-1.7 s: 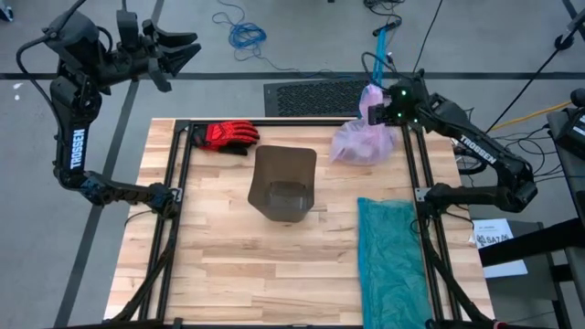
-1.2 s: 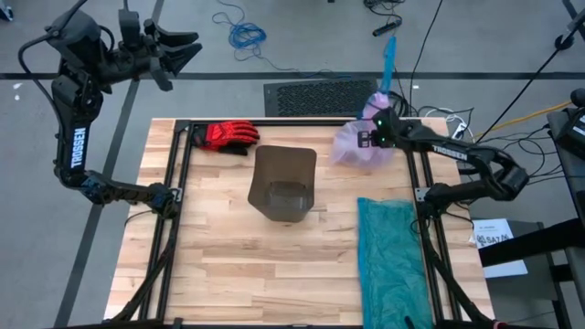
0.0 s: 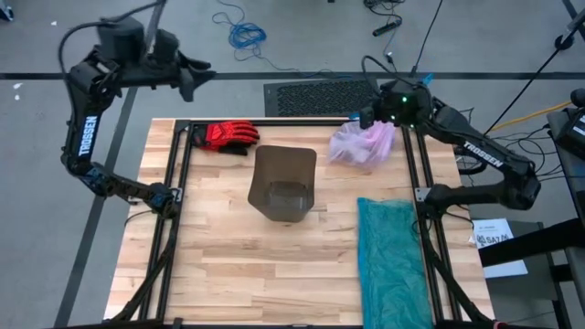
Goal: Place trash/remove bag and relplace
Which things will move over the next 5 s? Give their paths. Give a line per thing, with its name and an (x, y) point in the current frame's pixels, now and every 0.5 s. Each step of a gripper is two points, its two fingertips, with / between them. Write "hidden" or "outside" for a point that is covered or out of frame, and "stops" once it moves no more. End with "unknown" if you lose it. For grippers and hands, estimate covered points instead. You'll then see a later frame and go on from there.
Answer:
teal trash bag: (392, 264) (392, 264) (392, 264) (392, 264) (392, 264) (392, 264) (391, 264) (387, 262) (387, 262) (386, 262) (370, 245)
robot's left gripper: (213, 68)/(219, 75) (241, 100)/(242, 101) (249, 120)/(249, 120) (251, 129)/(251, 129) stops
robot's right gripper: (361, 104)/(361, 104) (341, 138)/(341, 138) (350, 176)/(350, 176) (351, 218)/(354, 217) (354, 238)/(368, 235) (358, 237)/(365, 236) (361, 233)/(361, 233) (354, 227)/(360, 226) (344, 227)/(360, 225) (354, 232)/(359, 231) (352, 225)/(353, 225)

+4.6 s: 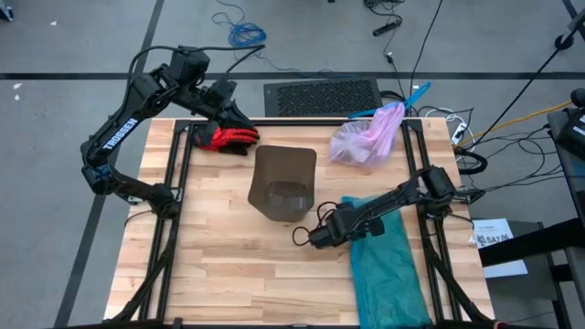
teal trash bag: (386, 262) (366, 241) (347, 192) (331, 123) (319, 101) (310, 105) (309, 107) (301, 110) (291, 116) (272, 129) (270, 130)
robot's left gripper: (252, 127)/(252, 127) (252, 125)/(252, 125) (252, 108)/(252, 108) (254, 106)/(252, 109) (270, 108)/(265, 120) (277, 114)/(273, 127) (285, 119)/(283, 129) (282, 118)/(282, 118) (256, 95)/(256, 95) (246, 92)/(246, 92) (248, 97)/(248, 97)
robot's right gripper: (355, 232)/(356, 232) (349, 220)/(349, 220) (345, 163)/(345, 163) (334, 87)/(334, 87) (319, 67)/(319, 67) (317, 65)/(317, 65) (313, 66)/(313, 66) (311, 66)/(311, 66) (305, 82)/(305, 82) (302, 94)/(305, 88) (299, 119)/(303, 102)

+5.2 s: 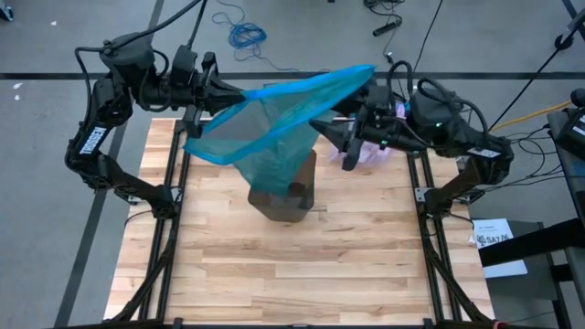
teal trash bag: (273, 127) (272, 131) (276, 135) (279, 140) (276, 147) (266, 157) (255, 167) (259, 171) (264, 169) (261, 175) (261, 175)
robot's left gripper: (248, 96)/(248, 96) (248, 96)/(248, 96) (247, 97)/(247, 97) (249, 98)/(249, 98) (288, 92)/(288, 92) (262, 100)/(262, 100) (257, 105)/(257, 105) (255, 110)/(255, 110) (256, 113)/(256, 113) (261, 126)/(261, 126) (255, 125)/(255, 125)
robot's right gripper: (310, 119)/(316, 102) (349, 114)/(360, 101) (347, 85)/(348, 85) (310, 101)/(310, 101) (309, 96)/(309, 96) (285, 133)/(285, 133) (269, 168)/(269, 168) (287, 179)/(287, 179) (297, 154)/(300, 151) (288, 160)/(288, 160) (291, 161)/(294, 158)

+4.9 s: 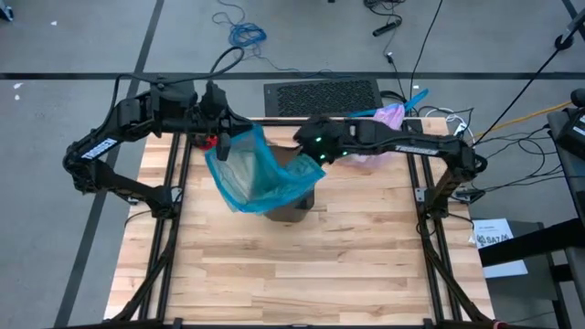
robot's right gripper: (289, 166)/(290, 164) (290, 157)/(297, 150) (297, 137)/(304, 130) (321, 174)/(321, 173) (294, 169)/(294, 169) (290, 182)/(290, 182) (299, 172)/(299, 171) (310, 171)/(315, 166) (318, 164)/(322, 159) (311, 189)/(311, 189) (282, 190)/(282, 190)

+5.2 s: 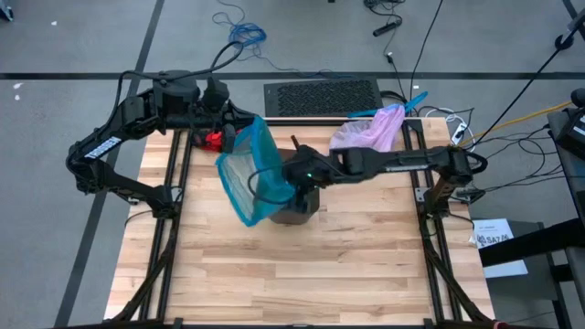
teal trash bag: (258, 175) (263, 173) (268, 171) (272, 172) (275, 176) (278, 179) (278, 180) (278, 181) (279, 179) (279, 173) (280, 170)
robot's left gripper: (258, 118)/(258, 118) (258, 122)/(258, 122) (262, 123)/(262, 123) (262, 123)/(262, 123) (269, 130)/(269, 130) (277, 137)/(277, 137) (275, 138)/(275, 138) (291, 147)/(291, 147) (311, 148)/(311, 148) (308, 130)/(308, 130) (307, 125)/(307, 125)
robot's right gripper: (281, 183)/(281, 183) (296, 185)/(296, 185) (295, 199)/(295, 199) (304, 189)/(305, 185) (282, 142)/(282, 142) (287, 165)/(287, 165) (304, 163)/(304, 163) (327, 141)/(327, 141) (315, 139)/(316, 139) (305, 156)/(314, 146) (288, 169)/(300, 162)

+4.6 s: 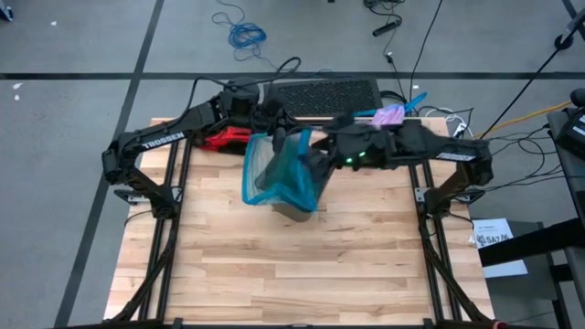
teal trash bag: (279, 172) (280, 169) (288, 167) (288, 170) (289, 167) (291, 165) (294, 165) (295, 170) stops
robot's left gripper: (308, 128)/(308, 128) (306, 124)/(306, 124) (301, 126)/(301, 126) (299, 133)/(299, 136) (273, 115)/(274, 123) (265, 133)/(266, 135) (273, 144)/(273, 144) (277, 152)/(277, 152) (275, 155)/(275, 157) (274, 152)/(275, 156) (275, 149)/(276, 153)
robot's right gripper: (300, 157)/(312, 147) (294, 167)/(302, 163) (323, 152)/(323, 152) (324, 148)/(324, 148) (325, 148)/(325, 148) (325, 151)/(325, 151) (337, 147)/(337, 147) (332, 162)/(332, 162) (337, 163)/(337, 163) (336, 162)/(341, 158) (337, 150)/(345, 144)

